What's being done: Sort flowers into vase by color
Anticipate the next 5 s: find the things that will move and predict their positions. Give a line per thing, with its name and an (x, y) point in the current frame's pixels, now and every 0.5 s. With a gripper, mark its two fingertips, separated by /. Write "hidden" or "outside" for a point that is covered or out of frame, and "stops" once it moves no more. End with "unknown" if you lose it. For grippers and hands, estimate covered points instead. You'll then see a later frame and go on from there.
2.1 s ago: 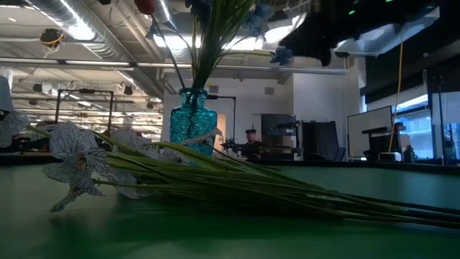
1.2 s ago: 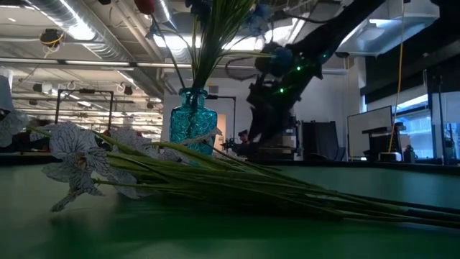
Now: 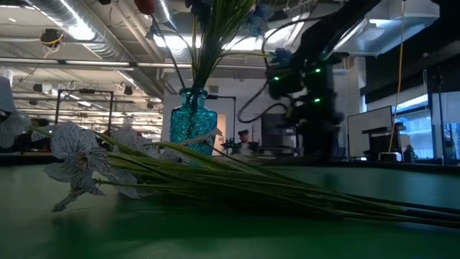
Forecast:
small white flower bunch: (295, 158) (316, 161) (325, 163) (323, 162) (321, 117) (373, 41) hidden hidden hidden hidden hidden
robot's right gripper: (327, 160)/(328, 160) (385, 159)/(384, 153) (316, 158)/(320, 153) (324, 172)/(325, 170) (305, 122)/(305, 122) (336, 14)/(336, 15) outside outside stops

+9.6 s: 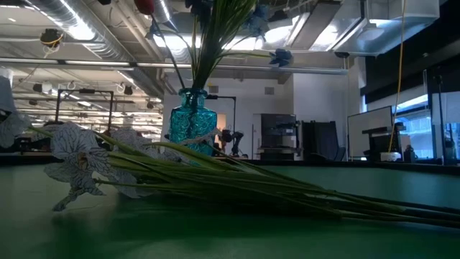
white veined flower bunch with long green leaves: (190, 174) (206, 175) (229, 174) (276, 165) (323, 156) (321, 120) (308, 77) hidden hidden hidden hidden
robot's right gripper: outside (288, 36)/(273, 62) (328, 213)/(297, 201) (412, 190)/(387, 184) (404, 110)/(361, 116) (432, 204)/(376, 191) (385, 169)/(382, 169) outside outside outside outside

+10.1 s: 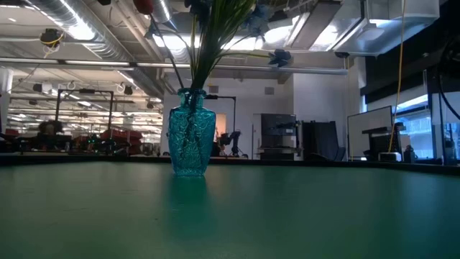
robot's left gripper: outside outside outside outside outside outside outside outside (114, 41)/(101, 28) (116, 57)/(103, 45) (115, 62)/(102, 52)
robot's right gripper: outside outside outside outside (385, 12)/(384, 12) (367, 12)/(367, 12) (367, 38)/(367, 38) (359, 70)/(359, 71) stops

